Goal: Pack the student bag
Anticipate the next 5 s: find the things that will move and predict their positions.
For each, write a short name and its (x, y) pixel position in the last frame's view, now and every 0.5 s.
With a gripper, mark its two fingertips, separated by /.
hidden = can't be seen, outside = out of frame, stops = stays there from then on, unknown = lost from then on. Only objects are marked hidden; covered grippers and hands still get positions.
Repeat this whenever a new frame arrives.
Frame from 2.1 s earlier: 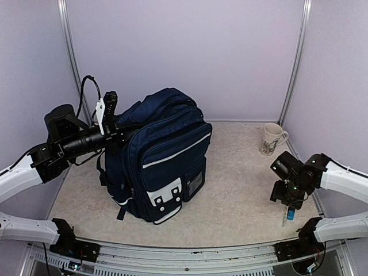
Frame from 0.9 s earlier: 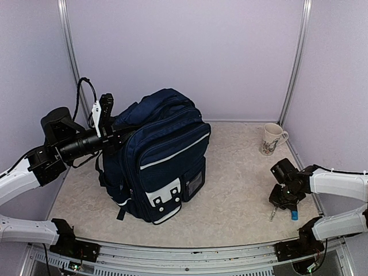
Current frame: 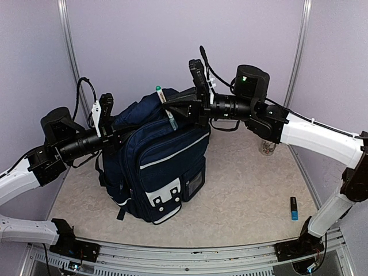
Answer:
white marker with green end: (167, 108) (166, 122) hidden hidden hidden hidden hidden hidden hidden hidden hidden
black highlighter with blue cap: (294, 208) (294, 208) (294, 208) (294, 208) (294, 208) (284, 201) (273, 196) (267, 193) (266, 193) (263, 184) (237, 146)
robot's right gripper: (164, 104)/(164, 103) (169, 131)/(168, 117) (214, 100)/(231, 95) (282, 169)/(299, 178) (291, 195)/(302, 211) (281, 195)/(287, 203) (272, 194)/(275, 196) (273, 182)/(274, 182) (260, 188)/(274, 193) (262, 191)/(268, 192) (239, 123)/(244, 125)

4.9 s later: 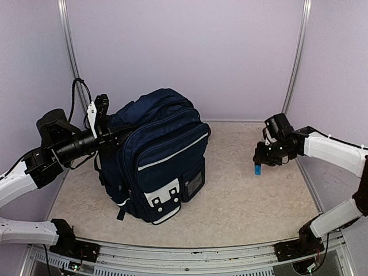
black highlighter with blue cap: (258, 160) (180, 107) (167, 117) hidden hidden hidden hidden hidden hidden hidden hidden
robot's right gripper: (254, 160)/(259, 161) (177, 94)/(179, 91) (164, 124)/(166, 113) (184, 109)/(192, 97) (219, 136)/(226, 134) (223, 164)/(229, 154) (213, 171)/(217, 164) (208, 163)/(213, 155) (208, 158)/(208, 157) (211, 139)/(212, 138) (202, 127)/(202, 126)

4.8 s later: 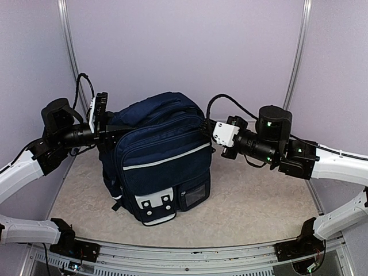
navy blue backpack: (157, 158) (162, 154) (164, 152) (166, 154) (167, 157) (167, 158) (165, 160) (179, 156) (174, 148) (177, 142) (183, 140)
robot's left gripper: (136, 122)/(137, 130) (145, 112)/(148, 117) (149, 114)/(152, 119) (151, 113)/(154, 118) (152, 120)/(156, 125) (146, 122)/(151, 126) (144, 129)/(148, 134) (164, 129)/(168, 157) (142, 110)/(138, 142) (142, 98)/(147, 110) (131, 118)/(133, 139)
robot's right gripper: (204, 128)/(205, 128) (194, 118)/(194, 117) (183, 110)/(182, 109) (213, 98)/(226, 72) (215, 105)/(225, 92) (221, 154)/(233, 134) (215, 144)/(215, 143) (218, 115)/(218, 114) (219, 112)/(219, 110) (221, 116)/(221, 114) (230, 115)/(229, 113)

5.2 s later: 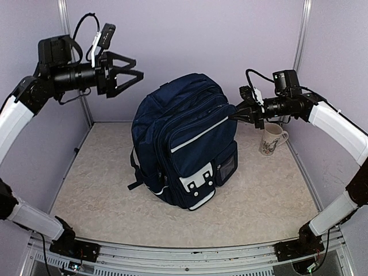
navy blue backpack: (183, 140) (184, 141) (187, 144) (192, 146) (194, 146) stops
robot's left gripper: (136, 66)/(143, 78) (182, 83)/(195, 93) (193, 98)/(194, 99) (201, 98)/(203, 99) (203, 98)/(205, 99) stops
robot's right gripper: (230, 115)/(229, 113) (228, 116)/(228, 114) (226, 116)/(226, 108) (254, 98)/(256, 86) (220, 118)/(227, 108) (222, 122)/(234, 107) (232, 119)/(236, 115) (238, 113)/(238, 113) (233, 115)/(244, 104) (234, 124)/(244, 113) (238, 117)/(240, 115)

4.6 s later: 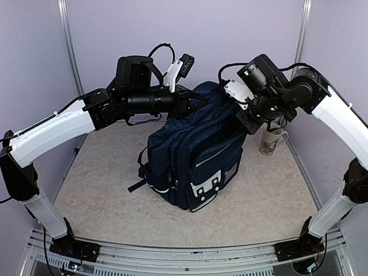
navy blue backpack: (194, 147) (195, 148) (196, 149) (191, 151) (183, 151) (181, 154) (183, 154) (185, 155) stops
robot's left gripper: (204, 100)/(207, 101) (204, 100)/(207, 101) (206, 101)/(208, 103) (202, 99)/(205, 99) (186, 97)/(189, 98) (179, 83)/(181, 110) (160, 56)/(166, 83) (186, 91)/(179, 118) (196, 90)/(192, 118) (195, 83)/(193, 110) (186, 80)/(186, 106)
robot's right gripper: (236, 123)/(244, 114) (238, 116)/(239, 115) (235, 115)/(235, 115) (191, 126)/(191, 126) (200, 112)/(200, 112) (209, 101)/(209, 101) (207, 100)/(207, 100) (205, 101)/(206, 101) stops

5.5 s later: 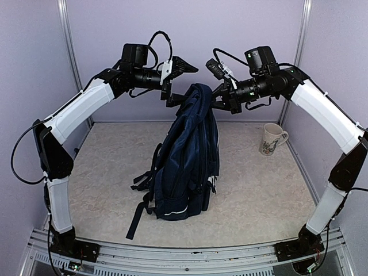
navy blue backpack: (187, 156) (187, 156) (186, 155) (178, 151) (175, 149) (175, 148) (174, 147) (173, 147) stops
robot's left gripper: (199, 73)/(196, 103) (202, 94)/(201, 101) (202, 95)/(202, 96) (194, 89)/(194, 91) (182, 87)/(182, 88) (179, 87)/(180, 88) (175, 89)/(176, 90) (161, 94)/(162, 95) (148, 104)/(161, 110) (119, 104)/(141, 111) (81, 117)/(102, 116)
robot's right gripper: (203, 104)/(203, 104) (204, 105)/(204, 104) (199, 115)/(199, 115) (192, 164)/(192, 163) (179, 171)/(179, 171) (176, 199)/(175, 154) (211, 132)/(226, 122) (198, 146)/(208, 138) (198, 136)/(207, 130) (209, 129)/(221, 122) (264, 120)/(280, 124)

